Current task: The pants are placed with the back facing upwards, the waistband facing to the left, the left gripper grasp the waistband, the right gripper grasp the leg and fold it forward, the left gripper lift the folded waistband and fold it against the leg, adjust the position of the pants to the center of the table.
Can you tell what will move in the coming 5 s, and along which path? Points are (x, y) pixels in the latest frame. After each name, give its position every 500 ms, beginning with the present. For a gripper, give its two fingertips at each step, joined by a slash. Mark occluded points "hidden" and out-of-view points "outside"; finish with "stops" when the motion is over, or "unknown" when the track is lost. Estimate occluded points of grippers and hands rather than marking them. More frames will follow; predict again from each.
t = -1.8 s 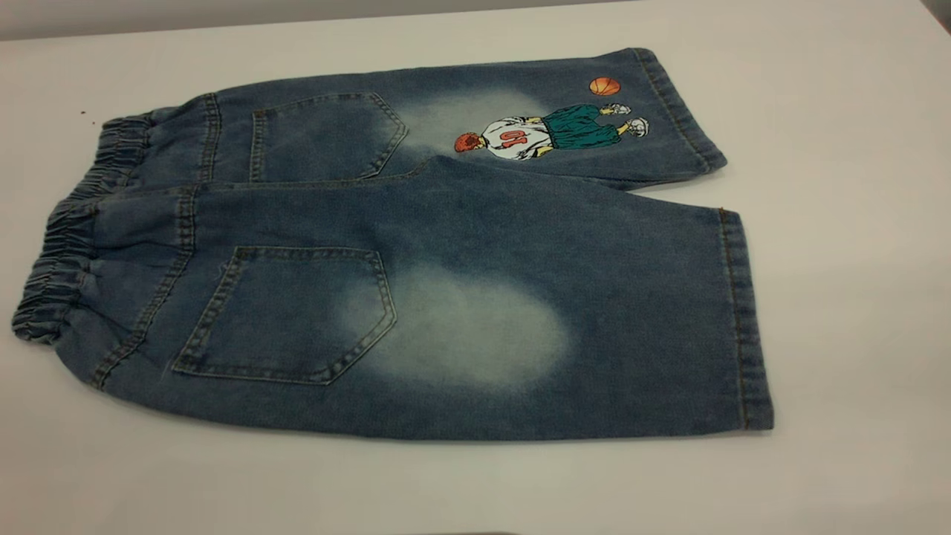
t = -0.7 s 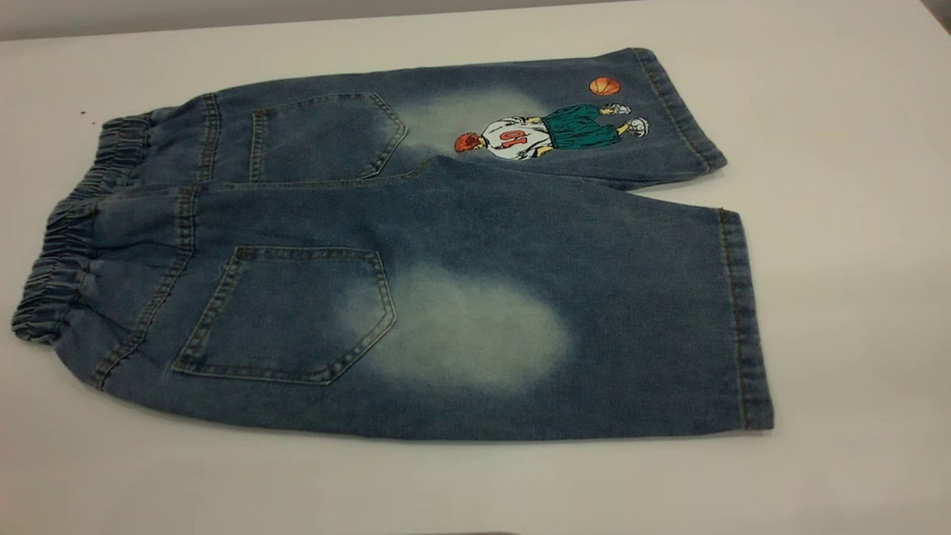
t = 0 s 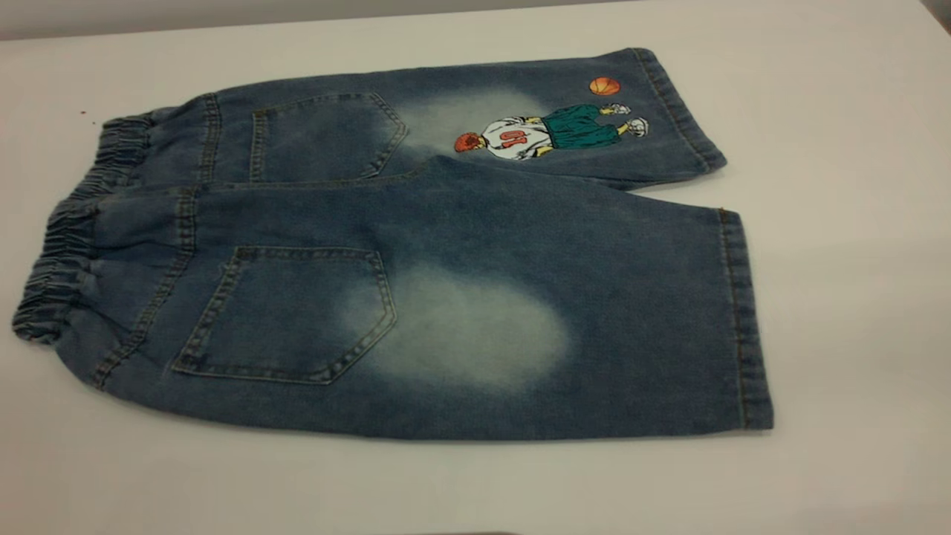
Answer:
blue denim pants: (412, 250) (412, 250) (412, 250) (411, 252) (411, 254) (410, 256) (410, 256) (408, 254) (403, 252) (372, 215) (428, 138)
robot's left gripper: outside outside outside/(9, 209) (33, 283)/(112, 276) (65, 331)/(134, 327) (116, 310)/(128, 309) (119, 311)/(131, 310) (118, 311)/(130, 310) (116, 307)/(128, 306) (81, 255)/(93, 254) (117, 126)/(126, 118)
robot's right gripper: outside outside (950, 101)/outside (930, 65)/outside (926, 60)/outside (839, 291)/(896, 319) (706, 412)/(759, 436) (649, 376)/(692, 403) (657, 370)/(660, 372) (575, 152)/(576, 154) (638, 21)/(639, 23)

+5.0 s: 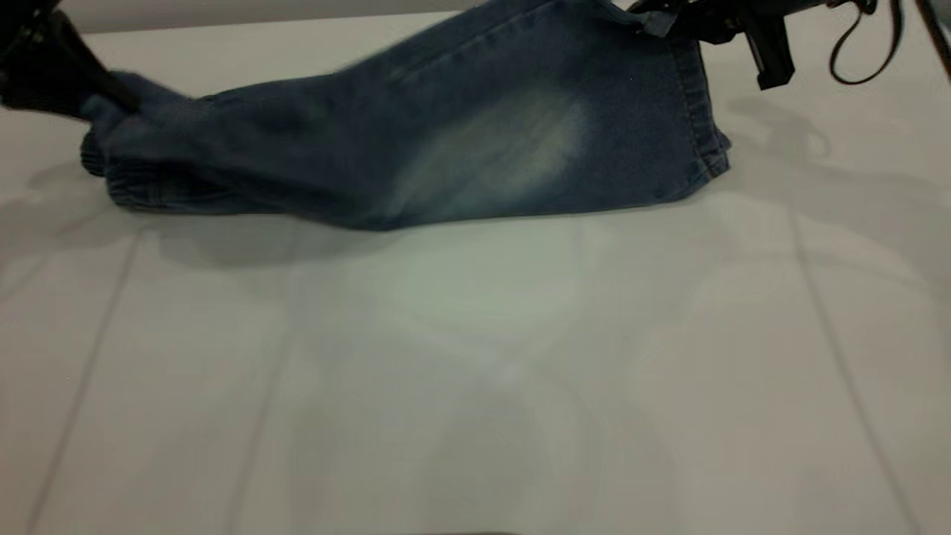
blue denim pants: (434, 131) (431, 119) (430, 119) (429, 119) (428, 119) (430, 118) (422, 112) (403, 102) (401, 112) (444, 122) (462, 133)
robot's left gripper: (120, 118)/(128, 109) (168, 127)/(171, 116) (185, 94)/(201, 34) (133, 60)/(167, 8) (96, 141)/(142, 97) (134, 166)/(173, 125) (149, 114)/(154, 108) outside outside (426, 9)/(434, 7) (453, 99)/(512, 98)
robot's right gripper: (639, 22)/(640, 25) (642, 54)/(644, 58) outside/(655, 44) outside outside outside/(631, 2) outside/(525, 41) (324, 106)/(374, 139) (377, 22)/(424, 52) outside outside

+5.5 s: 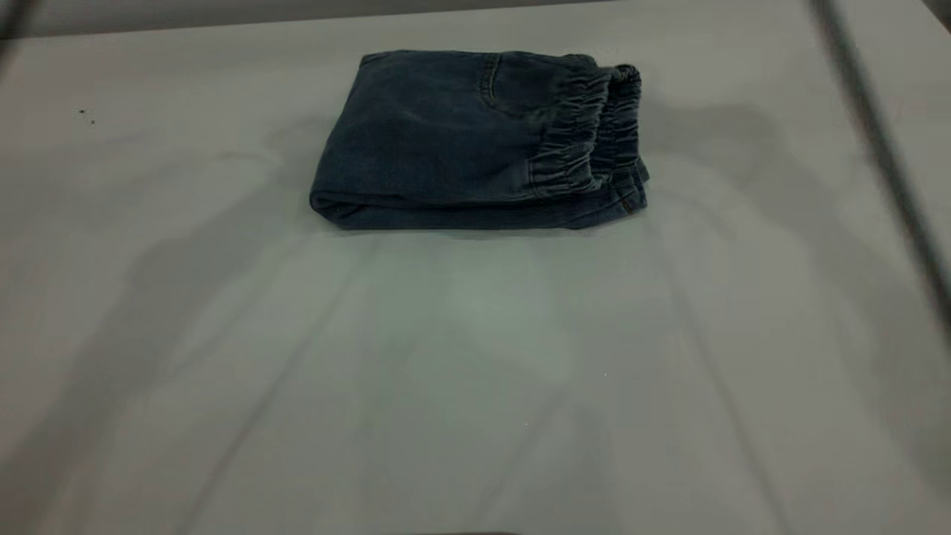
blue denim pants: (481, 144) (481, 144) (484, 178) stops
robot's right gripper: outside (477, 151)/(532, 139) (486, 216)/(541, 200) outside outside stops

